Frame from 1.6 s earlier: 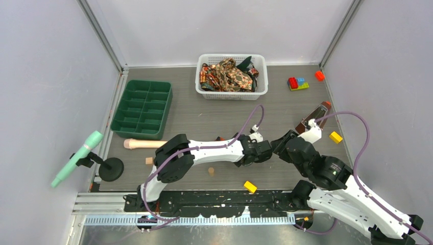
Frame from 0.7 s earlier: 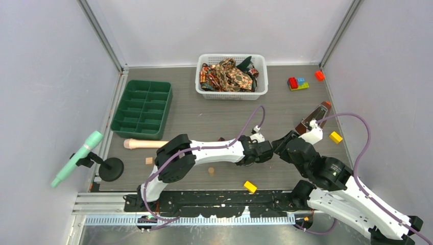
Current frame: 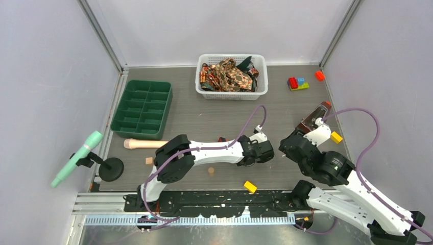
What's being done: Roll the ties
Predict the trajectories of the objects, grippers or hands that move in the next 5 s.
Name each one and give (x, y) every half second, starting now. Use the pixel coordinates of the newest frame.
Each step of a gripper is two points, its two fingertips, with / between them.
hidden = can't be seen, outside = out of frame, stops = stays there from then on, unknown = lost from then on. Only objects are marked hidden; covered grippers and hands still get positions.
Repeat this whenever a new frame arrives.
robot's left gripper: (231, 150)/(236, 155) (232, 143)/(239, 148) (206, 131)/(216, 135) (200, 136)/(209, 138) (202, 137)/(210, 140) (193, 132)/(201, 133) (195, 142)/(198, 142) stops
robot's right gripper: (282, 141)/(291, 147) (279, 140)/(289, 146) (256, 142)/(265, 145) (231, 150)/(232, 150) (230, 149)/(233, 149) (222, 132)/(238, 127) (235, 123)/(240, 123) (235, 131)/(235, 131) (234, 136)/(234, 136) (238, 144)/(238, 144) (242, 141)/(243, 141)

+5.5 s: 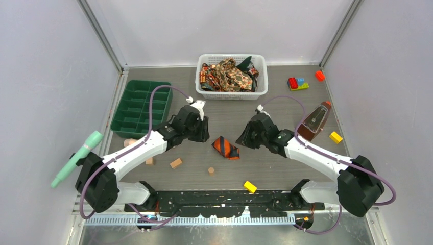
robot's left gripper: (202, 134)/(209, 136) (202, 133)/(214, 137) (203, 133)/(217, 137) (206, 137)/(220, 141) (211, 140)/(223, 145) (213, 141)/(225, 146) (214, 143)/(226, 147) (212, 137)/(225, 142) (212, 138)/(225, 143) (216, 145)/(228, 149) (219, 145)/(230, 149)
robot's right gripper: (237, 142)/(239, 143) (225, 145)/(228, 146) (227, 144)/(227, 145) (229, 148)/(229, 148) (229, 150)/(230, 151) (233, 154)/(233, 155) (232, 152)/(233, 153) (225, 149)/(225, 150) (229, 151)/(229, 151) stops

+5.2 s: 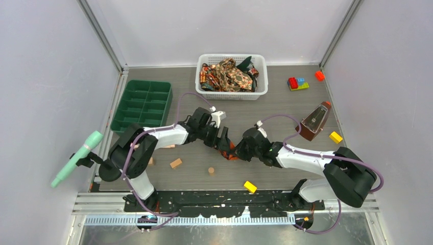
orange and navy striped tie: (229, 150) (229, 150) (224, 143) (206, 126) (175, 113) (161, 113) (156, 115) (155, 117) (167, 118) (185, 119) (188, 118)
green compartment tray: (142, 109) (142, 109) (142, 109) (142, 109) (142, 109) (144, 110) (148, 111) (165, 117) (192, 128) (200, 132) (200, 133)
peach microphone-shaped stick: (150, 144) (150, 144) (150, 144) (150, 144) (150, 144) (150, 144) (150, 145) (149, 154) (148, 160) stops
robot's left gripper: (220, 146)/(230, 150) (224, 147)/(229, 149) (219, 142)/(225, 144) (200, 119)/(208, 121) (161, 107)/(171, 108) (148, 112)/(159, 113) (144, 114)/(155, 115) (144, 115)/(155, 116) (157, 116)/(167, 117) (176, 116)/(185, 118) (178, 115)/(188, 118)
robot's right gripper: (231, 152)/(231, 152) (231, 152)/(232, 152) (239, 140)/(242, 143) (239, 142)/(244, 144) (186, 127)/(189, 128) (145, 124)/(147, 125) (159, 122)/(162, 122) (186, 128)/(189, 127) (219, 139)/(222, 138) (245, 139)/(249, 139) (227, 138)/(230, 139)

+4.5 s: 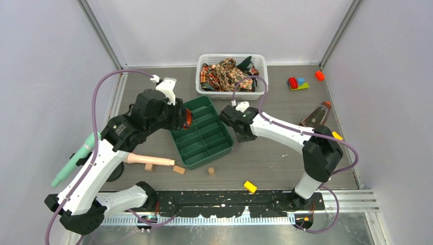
orange and navy striped tie: (186, 119) (188, 118) (185, 118) (185, 118) (190, 118) (213, 114) (232, 112) (232, 113) (226, 112) stops
green compartment tray: (201, 133) (200, 133) (201, 133) (207, 129) (219, 125) stops
robot's left gripper: (176, 116)/(186, 118) (178, 115)/(188, 118) (174, 115)/(184, 117) (174, 115)/(184, 117) (179, 115)/(189, 118) (206, 112)/(214, 115) (230, 108)/(237, 110) (227, 109)/(234, 112) (221, 107)/(228, 109) stops
robot's right gripper: (246, 139)/(250, 138) (224, 139)/(228, 140) (197, 157)/(200, 157) (219, 147)/(222, 146) (243, 135)/(247, 133) (238, 131)/(243, 130) (262, 138)/(267, 139) (265, 144)/(271, 145) (265, 146)/(270, 147) stops

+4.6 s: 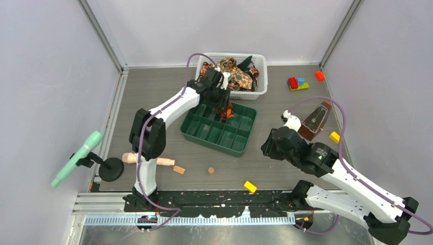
robot's left gripper: (219, 107)/(227, 109) (218, 109)/(225, 111) (219, 109)/(226, 111) (220, 109)/(227, 112) (220, 110)/(227, 113) (220, 110)/(227, 113) (222, 111)/(229, 115) stops

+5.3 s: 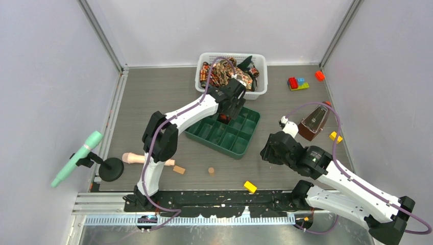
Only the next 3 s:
robot's left gripper: (219, 108)/(233, 115) (223, 107)/(232, 112) (225, 108)/(231, 111) (225, 110)/(231, 113) (214, 102)/(228, 107) (174, 120)/(197, 124) (160, 130)/(182, 131)
robot's right gripper: (261, 153)/(268, 154) (261, 153)/(268, 155) (262, 154)/(268, 155) (262, 153)/(268, 155) (260, 150)/(271, 152) (255, 130)/(270, 135) (264, 129)/(280, 135)

